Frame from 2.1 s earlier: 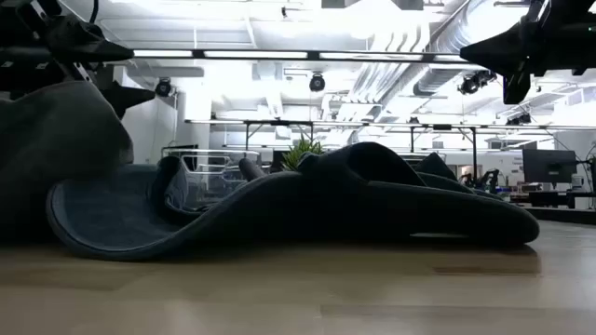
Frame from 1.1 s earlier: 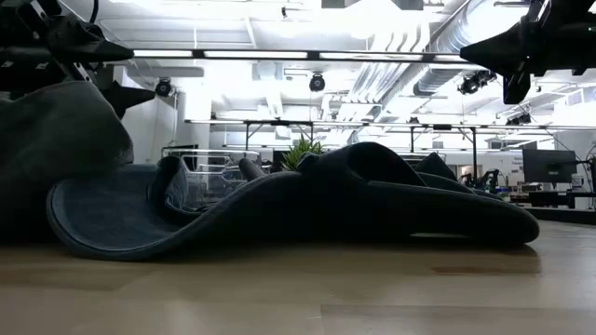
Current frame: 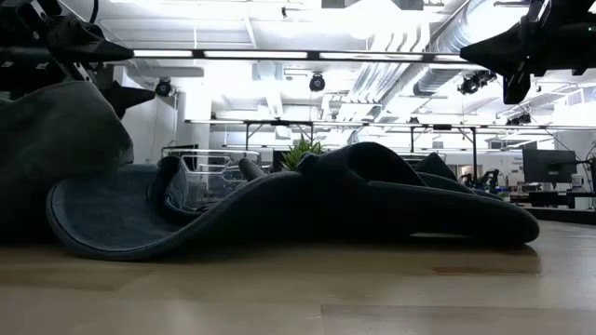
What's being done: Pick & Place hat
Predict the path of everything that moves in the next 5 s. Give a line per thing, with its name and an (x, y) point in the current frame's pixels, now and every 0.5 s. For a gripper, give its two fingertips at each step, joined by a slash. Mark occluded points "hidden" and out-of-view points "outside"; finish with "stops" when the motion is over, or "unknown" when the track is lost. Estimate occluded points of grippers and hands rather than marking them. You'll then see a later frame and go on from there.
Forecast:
robot's right gripper: (461, 51)/(461, 51) (461, 51)/(461, 51) (461, 51)/(461, 51) (461, 51)/(461, 51) (461, 49)/(461, 49) (461, 49)/(461, 49) (461, 48)/(461, 48) (466, 65)/(466, 65) (472, 66)/(468, 73) (475, 46)/(466, 59) (474, 37)/(466, 49)

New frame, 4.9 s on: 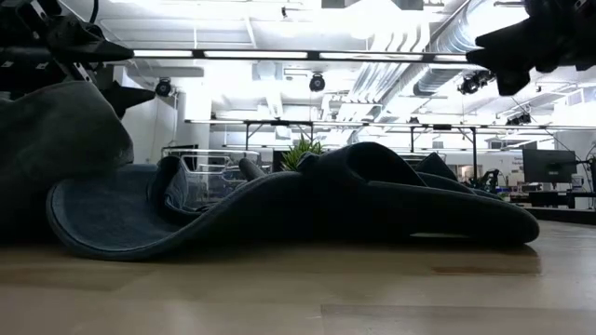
robot's right gripper: (477, 40)/(467, 53) (457, 35)/(449, 44) (422, 43)/(413, 50) (402, 82)/(396, 89) (410, 114)/(403, 123) (410, 162)/(406, 168) (402, 172)/(399, 175) (396, 174)/(393, 181) (401, 179)/(397, 187) (400, 181)/(399, 183) (401, 170)/(401, 170)

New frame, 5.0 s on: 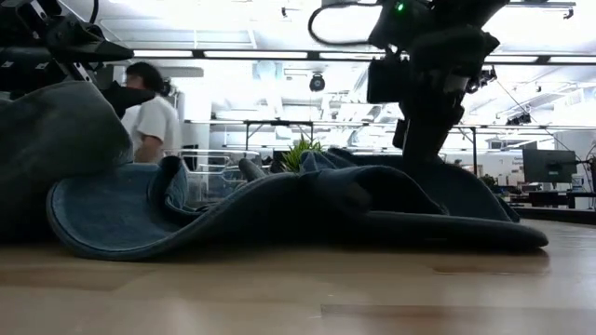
dark blue cap: (415, 201) (396, 95) (368, 61) (371, 98) (374, 136) (377, 173) (383, 181) stops
robot's right gripper: (401, 170)/(401, 170) (412, 79)/(412, 80) (402, 45)/(402, 45) (405, 63)/(406, 63) (404, 114)/(405, 114) (406, 146)/(406, 146) (409, 155)/(414, 158) (405, 148)/(416, 155) (403, 130)/(419, 140) (395, 102)/(404, 115) (423, 82)/(420, 96)

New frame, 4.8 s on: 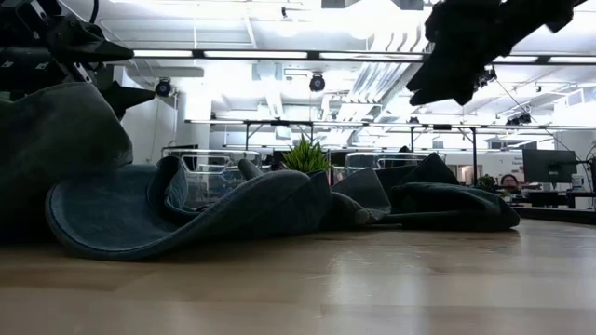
black cap: (443, 195) (443, 195) (443, 195) (443, 195) (443, 195) (443, 195) (444, 195) (444, 195) (447, 196) (459, 196) (482, 179)
robot's right gripper: (406, 88)/(408, 103) (465, 82)/(452, 95) (541, 130)/(511, 138) (497, 194)/(476, 183) (486, 222)/(464, 202) (469, 233)/(451, 211) (464, 236)/(453, 221) (459, 238)/(453, 229) (461, 239)/(461, 238) (473, 211)/(473, 211) (503, 147)/(502, 148)

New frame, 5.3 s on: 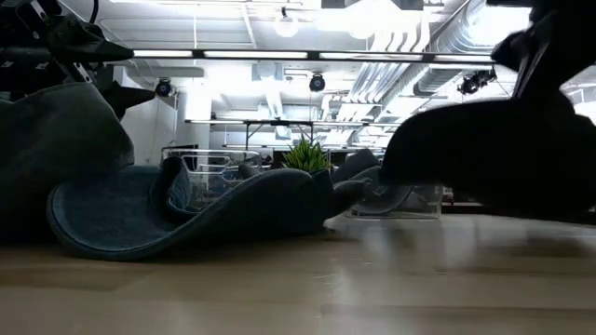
black cap: (495, 156) (497, 141) (461, 139) (416, 115) (392, 106) (385, 113) (377, 141) (386, 156) (386, 161) (385, 165) (384, 169)
robot's right gripper: (521, 109)/(520, 110) outside (563, 92)/(560, 92) (486, 70)/(484, 70) (440, 80)/(439, 79) (427, 95)/(426, 95) (415, 119)/(414, 118) (426, 127)/(425, 127) (421, 134)/(420, 134) (417, 134)/(405, 130) (409, 132)/(402, 127)

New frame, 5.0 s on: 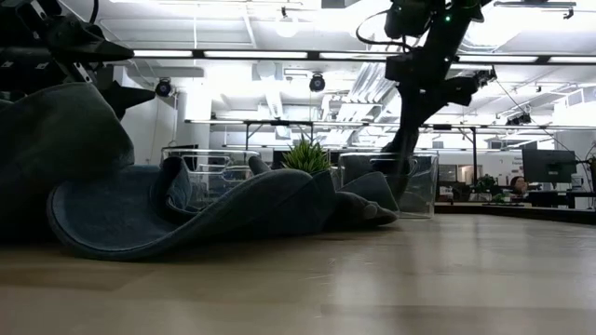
robot's right gripper: (409, 132)/(402, 127) (405, 132)/(404, 129) (398, 130)/(399, 128) (402, 131)/(395, 123) (408, 101)/(417, 100) (405, 105)/(411, 107) (402, 129)/(402, 129) (393, 167)/(393, 167) (385, 165)/(385, 165) (379, 108)/(379, 108) (413, 75)/(413, 75)

